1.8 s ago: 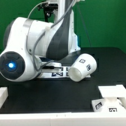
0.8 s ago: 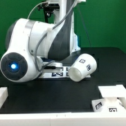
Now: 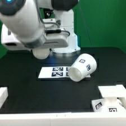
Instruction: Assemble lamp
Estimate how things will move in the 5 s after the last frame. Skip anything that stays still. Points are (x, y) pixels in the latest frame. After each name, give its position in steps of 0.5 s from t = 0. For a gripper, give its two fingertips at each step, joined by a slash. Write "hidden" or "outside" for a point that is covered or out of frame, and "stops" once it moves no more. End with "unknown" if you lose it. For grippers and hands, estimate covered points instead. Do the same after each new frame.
white lamp bulb: (42, 52) (48, 46) (54, 41) (69, 34) (86, 29) (95, 36) (107, 49) (115, 58) (115, 60) (115, 64) (114, 69)
gripper: (34, 51)/(50, 50) (46, 39)/(65, 37) (43, 38)/(63, 36) (64, 33)/(87, 29) (71, 29)/(95, 26) (92, 42)/(117, 40) (96, 46)/(120, 44) (104, 56)/outside (105, 57)/outside (104, 62)/outside (104, 66)/outside

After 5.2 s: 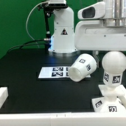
white lamp bulb: (114, 70) (112, 74) (111, 73) (108, 73) (111, 74) (112, 74) (113, 74) (112, 75) (112, 75) (112, 75) (109, 74)
gripper: (104, 67)/outside (102, 71)/(125, 72) (96, 68)/(124, 70) (91, 62)/(120, 65) (100, 71)/outside (102, 71)/outside (105, 69)/(125, 74) (109, 69)/(120, 75) (108, 69)/(125, 76) (101, 69)/outside (94, 73)/(122, 70)

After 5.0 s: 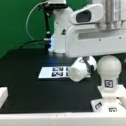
white lamp bulb: (109, 74) (106, 72) (105, 71) (106, 72) (107, 72) (107, 73) (108, 73) (109, 73) (111, 73) (112, 73) (112, 74)
white lamp base: (110, 102) (105, 100) (106, 100) (106, 100) (106, 100) (106, 100) (106, 100) (108, 100) (110, 100) (111, 101) (111, 101)
gripper: (94, 73)/(122, 70) (102, 72)/(113, 71) (107, 71)/(107, 71) (104, 60)/(110, 59) (102, 63)/outside (99, 65)/outside (96, 69)/(122, 66) (98, 69)/(120, 67) (99, 67)/(121, 69) (104, 66)/(122, 70) (109, 66)/(113, 73)

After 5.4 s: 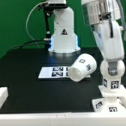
gripper: (108, 67)/(114, 73) (100, 68)/(123, 71) (97, 72)/(125, 71) (99, 74)/(121, 73) (100, 73)/(123, 74) (105, 71)/(122, 77) (110, 71)/(118, 78) (116, 71)/(113, 79) (114, 71)/(115, 79) (106, 70)/(125, 76) (98, 71)/outside

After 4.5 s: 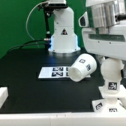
gripper: (106, 70)/(125, 76) (98, 71)/outside (100, 74)/(124, 74) (100, 73)/(123, 75) (100, 73)/(123, 75) (96, 60)/(125, 60) (95, 60)/(125, 60) (75, 48)/(102, 47) (76, 46)/(102, 44) (57, 56)/(79, 55) (57, 56)/(79, 55)

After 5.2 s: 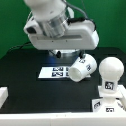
white lamp shade: (83, 67) (83, 67) (83, 67) (83, 67) (83, 67) (83, 67) (83, 67) (83, 65) (83, 62) (83, 60) (83, 55)
gripper: (60, 57)/(81, 57) (57, 58)/(76, 59) (53, 63)/(70, 65) (54, 63)/(70, 66) (56, 65)/(71, 69) (56, 68)/(70, 72) (58, 69)/(72, 73) (62, 70)/(67, 71) (64, 71)/(65, 71) (64, 65)/(65, 66) (64, 57)/(65, 57)

